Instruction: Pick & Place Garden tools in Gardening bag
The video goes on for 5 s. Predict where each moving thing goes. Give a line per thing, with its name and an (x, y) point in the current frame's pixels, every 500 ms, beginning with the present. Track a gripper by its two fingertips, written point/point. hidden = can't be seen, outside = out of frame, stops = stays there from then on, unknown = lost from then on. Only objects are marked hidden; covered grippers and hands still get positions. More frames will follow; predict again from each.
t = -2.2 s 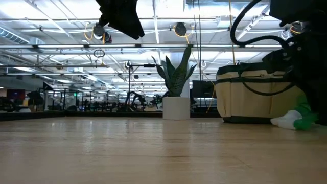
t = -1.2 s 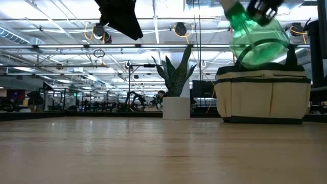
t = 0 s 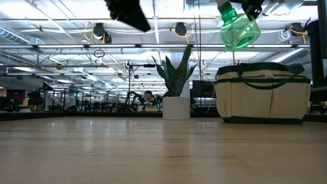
green spray bottle: (237, 22) (240, 54) (232, 64) (235, 75) (235, 76) (235, 76) (235, 75) (232, 73) (231, 68) (230, 64) (227, 67)
beige and green gardening bag: (263, 94) (263, 94) (260, 93) (260, 93) (260, 93) (260, 93) (259, 93) (256, 93) (254, 92) (253, 91) (252, 90)
robot's left gripper: (146, 33)/(149, 31) (164, 11)/(167, 7) (164, 12)/(167, 7) (164, 14)/(167, 10) (195, 18)/(196, 18) (219, 36)/(220, 39) (220, 42)/(221, 45) (221, 44)/(219, 46) (225, 36)/(224, 37) (227, 39)/(224, 40) (223, 45)/(222, 45)
robot's right gripper: outside (232, 36)/(232, 37) (228, 44)/(227, 46) (235, 57)/(235, 58) (237, 56)/(236, 58) (237, 60)/(236, 62) (236, 57)/(235, 59) (238, 51)/(236, 53) (241, 46)/(239, 49) (239, 37)/(237, 40) (238, 42)/(235, 46)

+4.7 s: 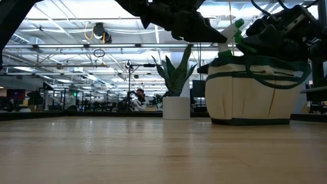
green spray bottle: (229, 64) (226, 69) (223, 73) (220, 73) (215, 69) (210, 66) (200, 67) (193, 70) (195, 69) stops
beige and green gardening bag: (252, 90) (251, 90) (250, 90) (248, 89) (243, 89) (237, 88) (227, 88) (219, 88) (222, 87) (224, 87) (226, 87)
robot's left gripper: (226, 40)/(225, 40) (222, 46)/(221, 45) (216, 51)/(215, 51) (211, 52)/(210, 51) (205, 41)/(204, 40) (200, 37)/(198, 36) (189, 45)/(187, 44) (181, 47)/(179, 45) (192, 47)/(190, 45) (193, 49)/(186, 45) (186, 51)/(180, 49)
robot's right gripper: (240, 41)/(237, 44) (238, 40)/(233, 47) (232, 34)/(224, 43) (229, 37)/(222, 45) (229, 38)/(223, 46) (226, 46)/(221, 53) (229, 43)/(223, 51) (230, 38)/(224, 46) (230, 42)/(224, 49) (231, 48)/(225, 55) (231, 48)/(225, 55)

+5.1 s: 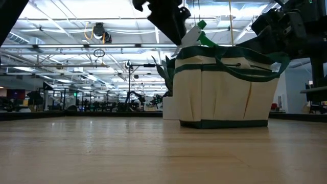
red and black gardening gloves: hidden hidden hidden hidden hidden (1, 113) (2, 117) (29, 86) (92, 25) (137, 3) (167, 2)
robot's left gripper: (185, 46)/(179, 45) (147, 22)/(140, 17) (97, 1)/outside (23, 35)/outside outside outside outside (5, 85)/(2, 84) (98, 9)/(97, 7) outside outside
robot's right gripper: (231, 48)/(225, 55) (230, 44)/(225, 51) (230, 40)/(224, 47) (230, 36)/(224, 43) (230, 35)/(224, 42) (230, 36)/(224, 43) (230, 36)/(224, 44) (230, 36)/(224, 43) (232, 29)/(225, 36) (241, 15)/(232, 23) (223, 1)/(216, 10)

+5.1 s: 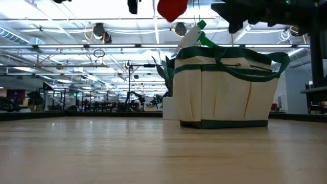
red and black gardening gloves: (173, 2) (179, 1) (182, 1) (181, 2) (177, 2) (177, 2) (189, 5) (204, 9) (213, 19) (219, 31) (223, 39)
robot's left gripper: outside outside outside outside outside outside outside (178, 15)/(182, 7) (177, 16)/(182, 8) (161, 1)/outside (157, 1)/outside
robot's right gripper: outside/(214, 7) outside outside/(196, 4) outside/(196, 1) outside outside (197, 3)/(197, 3) (214, 5)/(214, 5) (218, 10)/(218, 10) (230, 33)/(230, 34) (235, 49)/(235, 49)

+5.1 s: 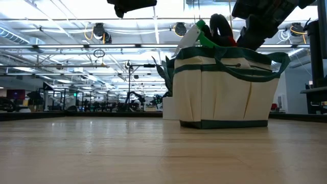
robot's left gripper: (157, 2)/outside (157, 4)/outside (157, 4)/outside (156, 6)/outside (155, 9)/(157, 1) (155, 9)/(157, 1) (155, 10)/(157, 2) (156, 8)/outside (156, 6)/outside (154, 12)/(156, 4) (153, 33)/(153, 26)
robot's right gripper: (236, 49)/(235, 50) (239, 63)/(239, 63) (238, 77)/(238, 77) (236, 75)/(234, 77) (230, 40)/(226, 45) (209, 46)/(209, 46) (213, 60)/(213, 60) (213, 75)/(213, 75) (207, 81)/(207, 81) (208, 56)/(205, 59) (229, 37)/(225, 42)

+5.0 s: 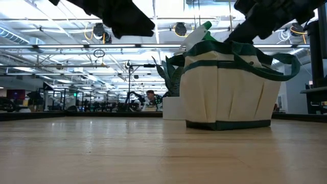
green spray bottle: (202, 68) (202, 68) (197, 68) (192, 67) (180, 67) (168, 67) (161, 67) stops
beige and green gardening bag: (230, 86) (230, 86) (228, 86) (225, 85) (212, 85) (199, 84) (190, 83) (189, 84) stops
robot's left gripper: (153, 33)/(153, 26) (160, 52)/(159, 44) (162, 44)/(161, 34) (161, 46)/(160, 35) (146, 65)/(142, 57) (139, 76)/(134, 71) (137, 80)/(133, 79) (137, 79)/(134, 78) (137, 79)/(133, 78) (137, 70)/(134, 68) (129, 35)/(124, 28)
robot's right gripper: (229, 37)/(225, 42) (257, 60)/(255, 63) (263, 88)/(262, 90) (257, 102)/(256, 106) (246, 95)/(243, 99) (240, 92)/(237, 96) (237, 84)/(234, 90) (236, 84)/(233, 89) (234, 84)/(231, 89) (233, 67)/(230, 73) (237, 22)/(232, 29)

